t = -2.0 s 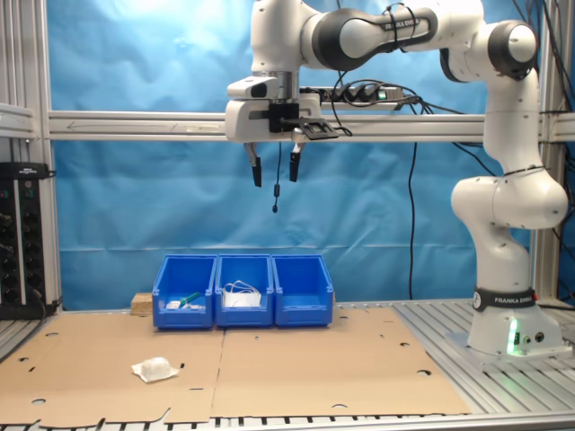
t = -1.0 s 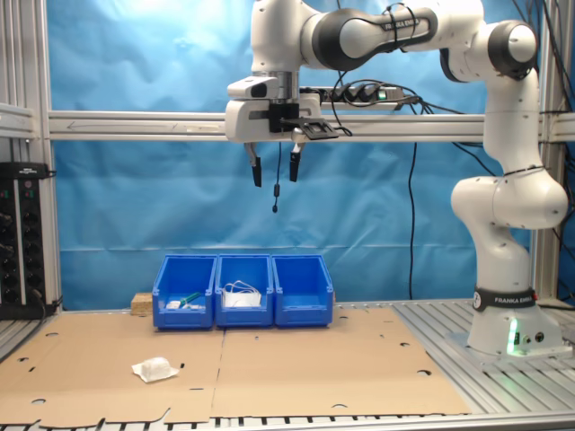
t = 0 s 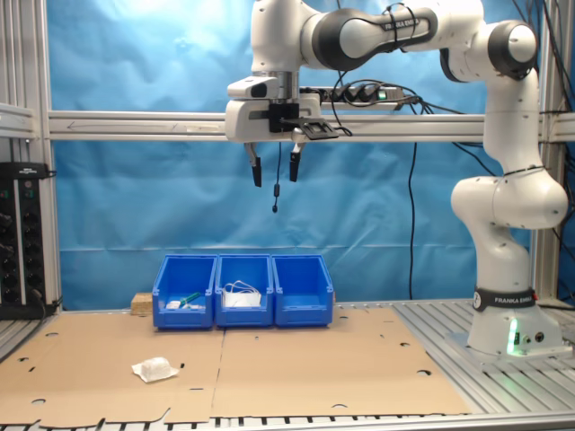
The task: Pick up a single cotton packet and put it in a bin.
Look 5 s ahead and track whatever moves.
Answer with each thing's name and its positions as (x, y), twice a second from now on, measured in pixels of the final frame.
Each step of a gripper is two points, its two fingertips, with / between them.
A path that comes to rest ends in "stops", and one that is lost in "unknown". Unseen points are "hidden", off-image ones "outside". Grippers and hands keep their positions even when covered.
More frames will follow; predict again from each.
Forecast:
gripper: (258, 186)/(292, 182) (258, 186)/(292, 182) (258, 186)/(292, 182) (258, 186)/(292, 182) (258, 186)/(292, 182) (258, 186)/(292, 182) (258, 186)/(292, 182) (258, 186)/(292, 182) (258, 189)/(291, 184) (252, 210)/(286, 202) (238, 234)/(272, 225)

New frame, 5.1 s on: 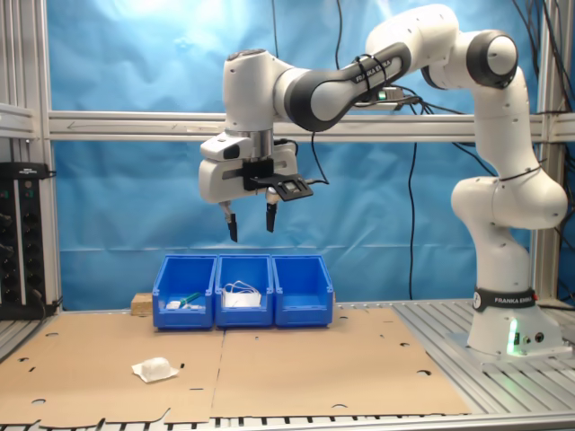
gripper: (235, 239)/(269, 230) (224, 251)/(259, 243) (215, 249)/(250, 242) (188, 249)/(225, 244) (176, 263)/(214, 258) (147, 270)/(185, 265) (138, 300)/(175, 292) (130, 330)/(166, 320) (131, 354)/(166, 342) (127, 356)/(162, 346) (128, 357)/(163, 347)

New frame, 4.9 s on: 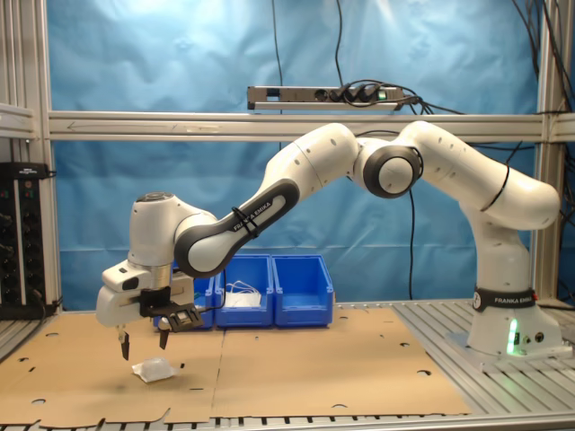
gripper: (128, 357)/(162, 347) (130, 359)/(164, 349) (134, 365)/(168, 354) (143, 374)/(177, 361) stops

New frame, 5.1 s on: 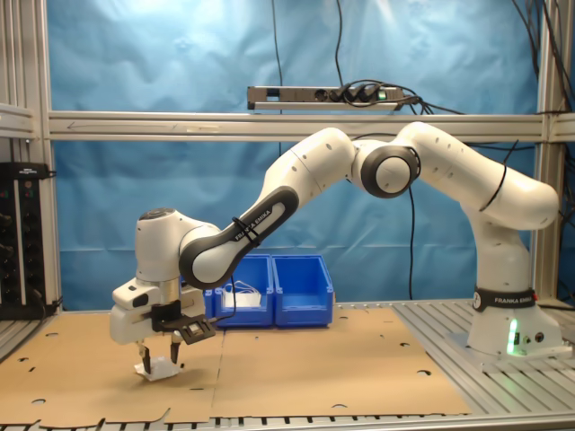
white cotton packet: (157, 369) (160, 365) (161, 365) (168, 338) (189, 294) (219, 248) (251, 216) (278, 209) (282, 209) (286, 209) (288, 209)
gripper: (145, 372)/(178, 360) (156, 366)/(165, 363) (159, 365)/(163, 363) (169, 343)/(173, 342) (174, 287)/(178, 285) (205, 239)/(209, 238) (255, 216)/(259, 214) (278, 212)/(281, 210) (286, 210)/(290, 209) stops

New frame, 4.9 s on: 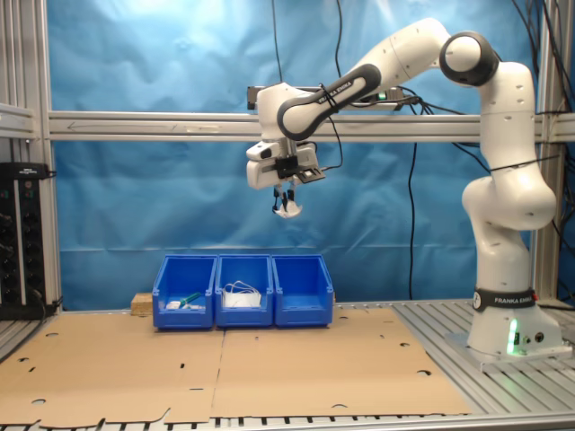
white cotton packet: (288, 209) (288, 209) (289, 222) (293, 265) (298, 300) stops
gripper: (288, 211)/(291, 210) (288, 211)/(291, 210) (287, 211)/(290, 210) (282, 212)/(294, 208) (277, 214)/(299, 206) stops

